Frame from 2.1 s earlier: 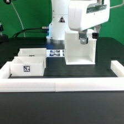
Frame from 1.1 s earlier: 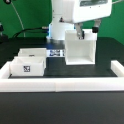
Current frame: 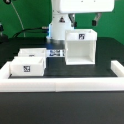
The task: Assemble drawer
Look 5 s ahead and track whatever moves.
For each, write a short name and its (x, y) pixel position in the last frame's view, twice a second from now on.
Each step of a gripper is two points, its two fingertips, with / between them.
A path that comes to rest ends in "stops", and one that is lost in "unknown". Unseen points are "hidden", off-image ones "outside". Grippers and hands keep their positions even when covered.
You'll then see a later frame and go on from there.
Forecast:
white drawer housing: (81, 47) (81, 47) (81, 47) (81, 47) (81, 47) (80, 47) (80, 47) (80, 48) (82, 54) (87, 58) (90, 59)
gripper: (76, 26)/(93, 25) (81, 27)/(98, 26) (79, 29)/(97, 27) (83, 33)/(100, 31) (85, 34)/(101, 33) (91, 34)/(95, 33) (93, 34)/(93, 33) (93, 34)/(94, 34) (96, 39)/(97, 39) (104, 42)/(105, 42) (106, 43)/(107, 43)

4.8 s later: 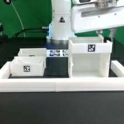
white drawer housing: (90, 59) (89, 59) (89, 59) (88, 58) (93, 57) (97, 55) (102, 56) (104, 56) (106, 58) (107, 59) (107, 60)
gripper: (106, 43)/(108, 43) (107, 43)/(108, 43) (107, 43)/(109, 43) (107, 43)/(108, 43) (110, 44)/(111, 44) (108, 44)/(109, 44) (105, 43)/(106, 44) (107, 43)/(107, 43) (110, 46)/(110, 47) (113, 49)/(113, 49) (112, 49)/(115, 50)

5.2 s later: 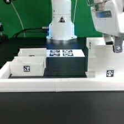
gripper: (111, 48)/(117, 51) (107, 45)/(119, 47) (95, 32)/(112, 32) (92, 33)/(114, 31) (80, 38)/(104, 34) (72, 41)/(96, 38) (60, 40)/(83, 39) (46, 46)/(68, 44) (46, 49)/(68, 47) (33, 55)/(53, 54) (32, 56)/(52, 54)

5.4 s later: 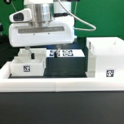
white drawer with knob: (28, 66) (28, 66) (28, 66) (28, 66) (29, 66) (29, 66) (34, 61) (41, 59) (45, 60) (48, 61) (51, 62)
gripper: (34, 59)/(54, 58) (35, 65)/(53, 64) (36, 66)/(54, 66) (39, 66)/(50, 66) (44, 66)/(45, 66) (44, 66)/(45, 66) (50, 60)/(51, 60) (57, 57)/(58, 57) (56, 57)/(57, 57) (55, 58)/(56, 58) (54, 58)/(55, 58)

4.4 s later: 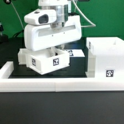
white drawer with knob: (48, 61) (50, 62) (53, 62) (56, 63) (60, 64) (65, 67) (70, 69) (72, 70) (74, 70) (75, 70) (76, 71)
gripper: (56, 58)/(57, 57) (54, 58)/(55, 58) (52, 58)/(52, 58) (50, 58)/(51, 58) (60, 62)/(60, 62) (61, 64)/(61, 63) (64, 66)/(64, 66) (64, 67)/(64, 67) (67, 67)/(67, 67) (66, 68)/(66, 67) (68, 69)/(68, 69)

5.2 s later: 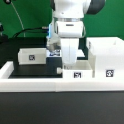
white drawer with knob: (77, 71) (78, 71) (81, 71) (82, 71) (83, 72) (82, 72) (82, 72) (82, 72) (82, 72) (83, 72) (84, 72)
gripper: (68, 69)/(68, 69) (69, 70)/(69, 69) (71, 69)/(71, 69) (72, 70)/(72, 69) (73, 70)/(73, 69) (75, 69)/(73, 65) (71, 58)/(70, 53) (49, 60)/(49, 54) (47, 72)/(46, 65) (57, 75)/(57, 68) (60, 75)/(60, 67)

